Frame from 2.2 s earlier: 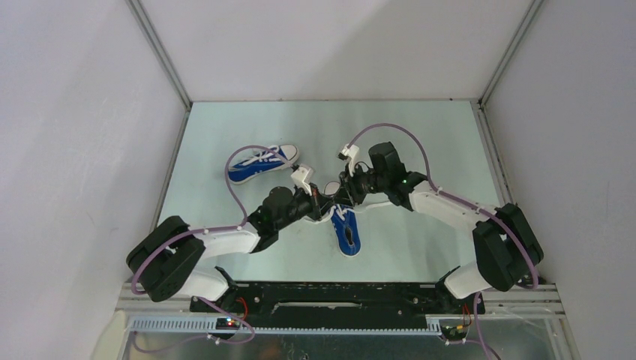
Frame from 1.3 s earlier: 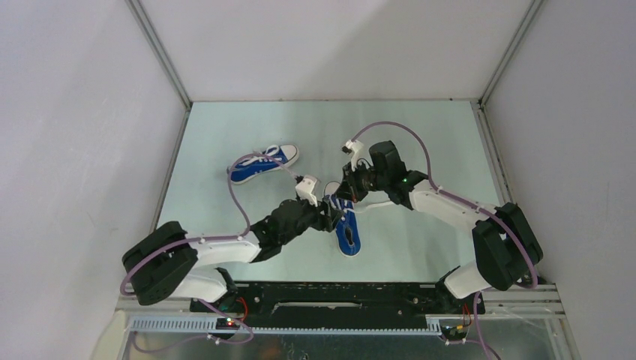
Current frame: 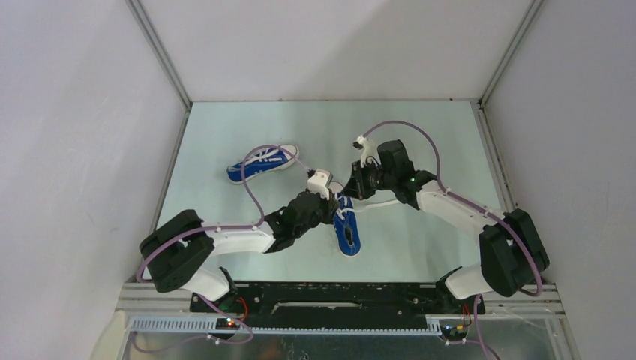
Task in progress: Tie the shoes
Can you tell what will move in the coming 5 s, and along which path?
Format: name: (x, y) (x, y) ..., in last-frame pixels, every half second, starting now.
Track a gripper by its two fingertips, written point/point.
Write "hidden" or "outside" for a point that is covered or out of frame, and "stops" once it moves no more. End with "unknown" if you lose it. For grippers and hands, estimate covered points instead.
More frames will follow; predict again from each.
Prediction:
robot's right gripper: (342, 192)/(342, 192) (344, 195)/(351, 192) (343, 195)/(347, 193) (348, 192)/(348, 192) (345, 194)/(352, 191) (345, 196)/(345, 196) (348, 192)/(355, 190) (381, 194)/(397, 202) (369, 203)/(381, 215) (368, 202)/(368, 203) (364, 194)/(364, 194)

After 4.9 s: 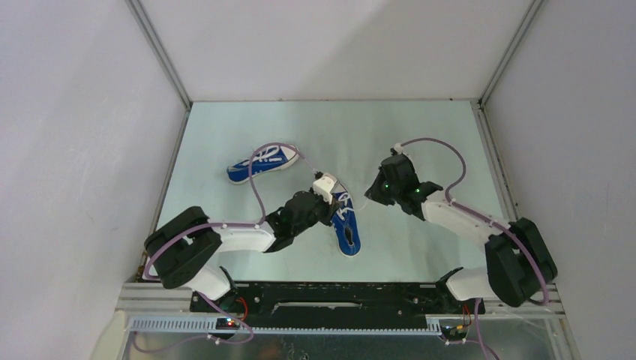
robot's right gripper: (367, 194)/(367, 194) (357, 198)/(357, 198) (348, 193)/(348, 193) (339, 191)/(339, 191) (339, 185)/(340, 185) (351, 183)/(351, 183) (347, 181)/(347, 181) (337, 182)/(337, 182) (341, 188)/(342, 188) (341, 197)/(345, 197) (355, 188)/(365, 185)

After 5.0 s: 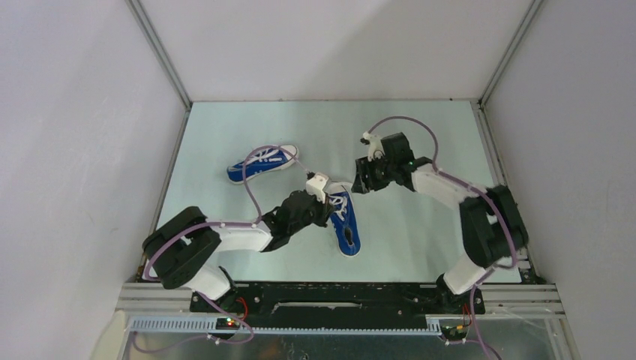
robot's right gripper: (352, 189)/(362, 186) (338, 181)/(347, 175) (334, 186)/(340, 180) (339, 182)/(339, 182) (346, 175)/(346, 175) (345, 180)/(345, 180) (346, 199)/(346, 199) (350, 194)/(350, 194) (343, 181)/(343, 181) (338, 176)/(338, 176) (338, 186)/(338, 186)

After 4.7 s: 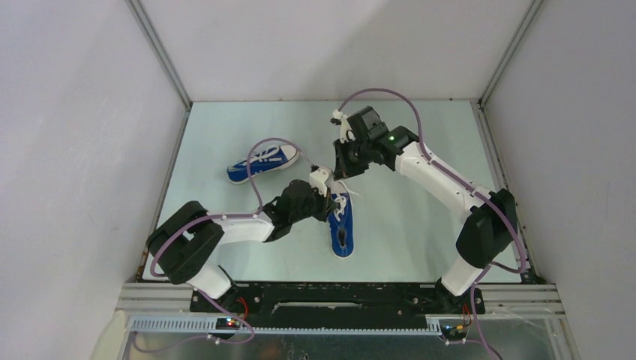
white shoelace: (343, 200) (345, 203) (346, 206) (345, 211) stops
robot's right gripper: (335, 178)/(335, 178) (341, 189)/(341, 189) (346, 198)/(346, 198) (345, 205)/(346, 204) (347, 207)/(356, 203) (344, 205)/(356, 201) (343, 214)/(354, 210) (340, 194)/(351, 191) (337, 197)/(345, 194) (337, 199)/(342, 197) (337, 201)/(342, 199)

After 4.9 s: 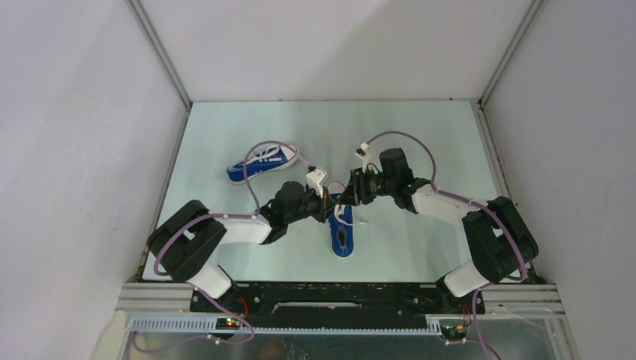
robot's left gripper: (340, 205)/(340, 205) (340, 205)/(340, 205) (333, 202)/(339, 205) (323, 205)/(334, 211) (326, 202)/(338, 208) (325, 199)/(337, 204) (323, 203)/(331, 205) (338, 209)/(340, 210) stops

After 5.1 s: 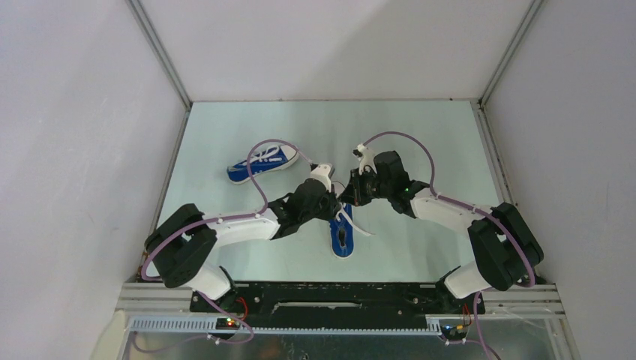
robot's left gripper: (339, 206)/(339, 206) (339, 204)/(339, 204) (343, 205)/(343, 205) (347, 206)/(347, 206) stops

